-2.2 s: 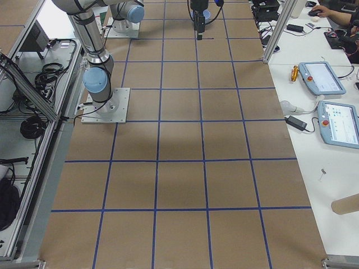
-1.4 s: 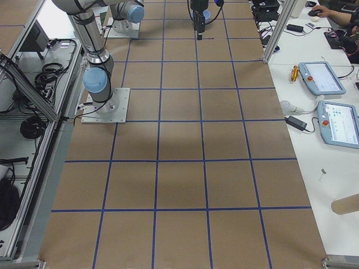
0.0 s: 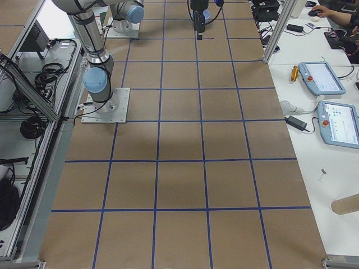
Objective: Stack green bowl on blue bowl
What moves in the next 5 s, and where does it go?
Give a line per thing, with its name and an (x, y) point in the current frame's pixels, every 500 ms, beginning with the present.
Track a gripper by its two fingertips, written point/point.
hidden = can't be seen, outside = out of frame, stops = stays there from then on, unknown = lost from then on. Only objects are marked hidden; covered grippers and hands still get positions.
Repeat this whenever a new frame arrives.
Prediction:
green bowl: hidden hidden hidden hidden hidden hidden (208, 2) (207, 7) (206, 12) stops
robot's left gripper: outside outside outside outside outside outside (190, 5)/(189, 5) (189, 8)/(188, 8) (189, 9)/(187, 9) (194, 3)/(184, 5) outside

